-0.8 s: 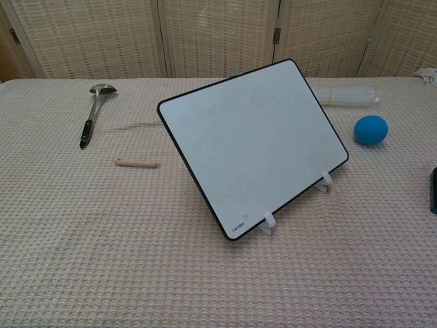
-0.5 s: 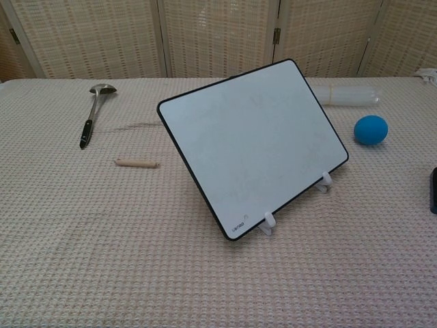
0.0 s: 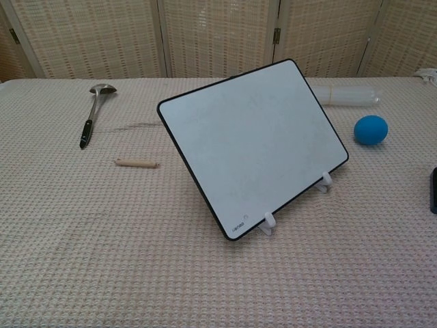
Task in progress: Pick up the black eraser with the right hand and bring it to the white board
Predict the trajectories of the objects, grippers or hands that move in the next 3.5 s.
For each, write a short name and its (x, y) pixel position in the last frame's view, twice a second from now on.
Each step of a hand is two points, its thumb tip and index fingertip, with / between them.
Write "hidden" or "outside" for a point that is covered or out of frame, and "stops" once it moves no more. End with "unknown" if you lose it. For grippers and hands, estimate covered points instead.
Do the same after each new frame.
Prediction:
black eraser with blue base: (436, 191) (436, 191) (436, 191) hidden hidden (376, 152) (326, 133) (285, 118)
right robot hand: outside (436, 191)/(419, 153) (436, 208)/(425, 172) (436, 208)/(436, 174) (436, 195)/(436, 159) (395, 164)/(367, 128) (343, 145)/(319, 91) (302, 131)/(280, 61)

